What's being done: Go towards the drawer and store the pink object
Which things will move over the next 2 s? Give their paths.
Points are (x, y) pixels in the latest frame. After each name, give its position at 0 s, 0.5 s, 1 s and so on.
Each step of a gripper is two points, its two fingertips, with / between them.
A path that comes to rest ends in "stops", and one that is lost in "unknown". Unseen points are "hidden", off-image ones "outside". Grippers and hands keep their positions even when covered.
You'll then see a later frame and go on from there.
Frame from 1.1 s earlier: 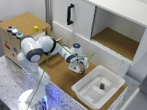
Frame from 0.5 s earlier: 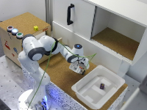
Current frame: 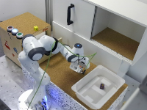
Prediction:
gripper: (82, 67)/(80, 66) (81, 58)/(79, 57) (71, 44)/(67, 44) (58, 39)/(54, 39) (53, 36)/(50, 37)

